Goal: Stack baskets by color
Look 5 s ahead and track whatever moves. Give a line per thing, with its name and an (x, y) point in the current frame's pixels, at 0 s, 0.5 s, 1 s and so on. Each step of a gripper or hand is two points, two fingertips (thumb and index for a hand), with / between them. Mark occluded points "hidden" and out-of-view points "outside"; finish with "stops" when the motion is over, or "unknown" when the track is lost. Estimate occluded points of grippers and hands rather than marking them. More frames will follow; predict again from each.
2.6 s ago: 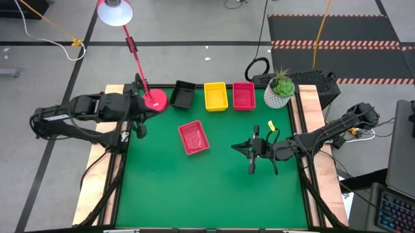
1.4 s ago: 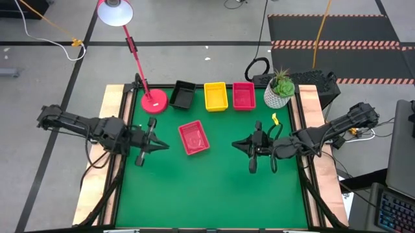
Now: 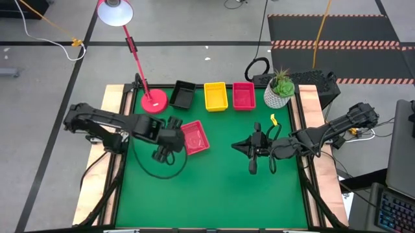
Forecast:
pink plastic basket: (194, 137) (194, 137) (194, 137) (193, 137) (192, 137) (191, 135) (190, 131) (198, 128) (204, 128) (208, 129) (208, 129)
robot's left gripper: (179, 135)/(174, 146) (185, 139)/(180, 148) (188, 142)/(182, 151) (190, 141)/(184, 149) (186, 144)/(182, 148) (185, 146)/(184, 146) (184, 145)/(184, 145) (192, 138)/(192, 138) (200, 140)/(199, 140) (205, 141)/(204, 141) (205, 140)/(205, 140)
robot's right gripper: (232, 145)/(232, 145) (232, 145)/(232, 145) (232, 145)/(232, 145) (232, 145)/(232, 145) (232, 145)/(232, 145) (232, 145)/(232, 145) (232, 145)/(232, 144) (230, 133)/(230, 133) (226, 132)/(226, 132) (226, 132)/(229, 128) (217, 126)/(222, 116)

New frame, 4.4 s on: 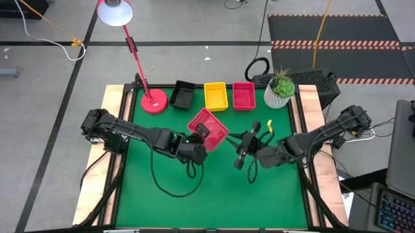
pink plastic basket: (207, 129) (208, 129) (209, 129) (210, 129) (211, 130) (213, 130) (215, 128) (218, 125) (224, 120) (229, 114) (236, 97)
robot's left gripper: (204, 141)/(204, 141) (205, 140)/(205, 140) (205, 139)/(205, 139) (207, 138)/(207, 139) (211, 138)/(210, 139) (214, 135)/(211, 141) (209, 134)/(207, 143) (192, 137)/(192, 143) (180, 142)/(181, 148) stops
robot's right gripper: (226, 137)/(227, 134) (218, 128)/(222, 118) (219, 123)/(223, 115) (221, 125)/(223, 121) (223, 122)/(223, 122) (223, 123)/(223, 123) (224, 123)/(224, 122) (228, 117)/(228, 116) (236, 112)/(236, 111) (240, 108)/(240, 108) (248, 94)/(248, 94)

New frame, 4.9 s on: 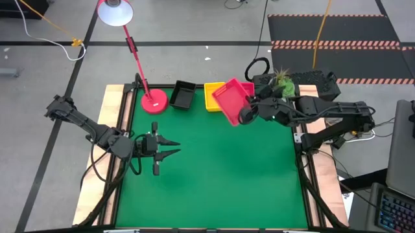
pink plastic basket: (233, 102) (244, 81) (244, 84) (244, 88) (245, 90) (245, 91) (244, 92) (244, 92) (243, 95) stops
robot's right gripper: (246, 98)/(246, 98) (256, 79)/(257, 79) (254, 80)/(254, 80) (253, 88)/(253, 88) (254, 91)/(254, 91) (254, 91)/(254, 91) (253, 92)/(253, 92) (252, 92)/(252, 92) (251, 92)/(253, 92) (251, 94)/(253, 94) (248, 96)/(249, 96)

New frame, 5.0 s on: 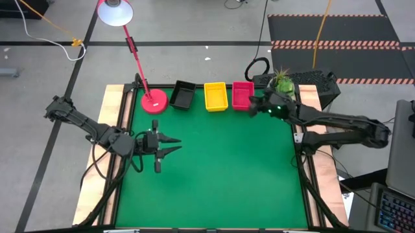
red and black case: hidden hidden hidden hidden hidden hidden hidden hidden hidden (48, 147) (103, 82)
hand on the right: outside outside outside outside outside outside outside outside outside (57, 94)/(54, 100) (94, 62)/(91, 67)
robot's left gripper: (182, 142)/(182, 147) (182, 140)/(182, 145) (182, 140)/(182, 145) (182, 141)/(183, 146) (187, 140)/(186, 145) (185, 136)/(185, 140) (183, 138)/(183, 138) (178, 137)/(178, 137) stops
robot's right gripper: (248, 96)/(249, 96) (248, 112)/(249, 112) (247, 135)/(247, 135) (249, 144)/(249, 144) (250, 146)/(250, 146) (254, 147)/(254, 147) (253, 148)/(253, 148) (253, 151)/(253, 151) (253, 154)/(253, 154) (255, 154)/(255, 154) (259, 150)/(259, 150)

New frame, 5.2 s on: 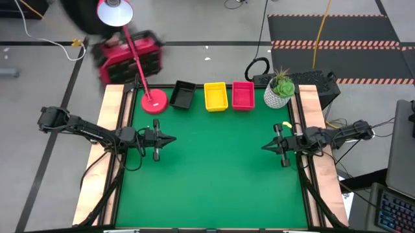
red and black case: (128, 60) (184, 25) (251, 14) (319, 3) hidden hidden hidden hidden hidden hidden hidden
hand on the right: (119, 41)/(115, 45) (184, 3)/(181, 5) outside outside outside outside outside outside outside outside outside
robot's left gripper: (176, 139)/(176, 140) (176, 140)/(176, 140) (171, 140)/(171, 140) (166, 140)/(166, 140) (162, 142)/(162, 142) stops

